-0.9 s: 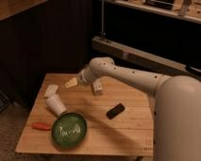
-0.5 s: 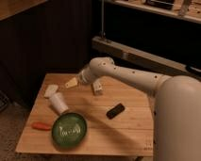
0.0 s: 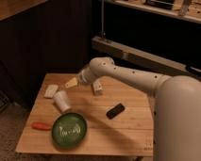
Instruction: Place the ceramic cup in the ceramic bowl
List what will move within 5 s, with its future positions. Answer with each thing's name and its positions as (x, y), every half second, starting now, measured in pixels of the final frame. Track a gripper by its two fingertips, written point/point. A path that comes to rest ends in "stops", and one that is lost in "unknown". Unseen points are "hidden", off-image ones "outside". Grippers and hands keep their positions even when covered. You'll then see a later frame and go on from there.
white cup: (62, 101) (65, 101) (68, 100) (71, 100) (74, 99) (77, 99) (79, 98) (82, 98) stops
robot's right gripper: (83, 86)/(65, 89) (83, 86)/(65, 89) (83, 86)/(65, 89) (83, 87)/(65, 91) (83, 88)/(66, 91) (84, 88)/(67, 92) (84, 88)/(68, 92) (85, 88)/(69, 92) (86, 87)/(70, 91) (86, 87)/(71, 92) (86, 87)/(71, 93)

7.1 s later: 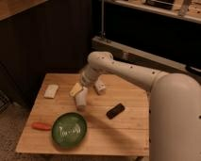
white cup: (81, 98) (83, 98) (86, 98) (88, 98) (88, 98) (87, 98) (86, 98) (84, 98) (81, 97) (79, 98) (77, 98)
robot's right gripper: (86, 90)/(71, 98) (90, 88)/(72, 94) (91, 90)/(73, 94) (93, 91)/(74, 94) (94, 92)/(76, 95) (94, 93)/(75, 95) (92, 94)/(74, 97) (91, 94)/(73, 97) (89, 95)/(71, 98) (85, 96)/(68, 100) (82, 96)/(67, 101)

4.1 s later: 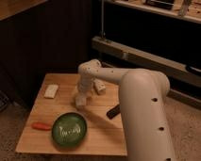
white cup: (81, 97) (79, 98) (77, 98) (74, 99) (61, 96) (61, 95) (66, 93) (72, 91) (79, 90) (85, 89) (86, 89)
robot's right gripper: (89, 95)/(71, 98) (85, 96)/(68, 100) (81, 96)/(68, 100) (76, 96)/(73, 97) (75, 94)/(74, 95) (74, 96)/(72, 97) (75, 95)/(70, 98) (74, 86)/(59, 96) (77, 82)/(59, 91) (82, 78)/(65, 85) (88, 81)/(70, 86)

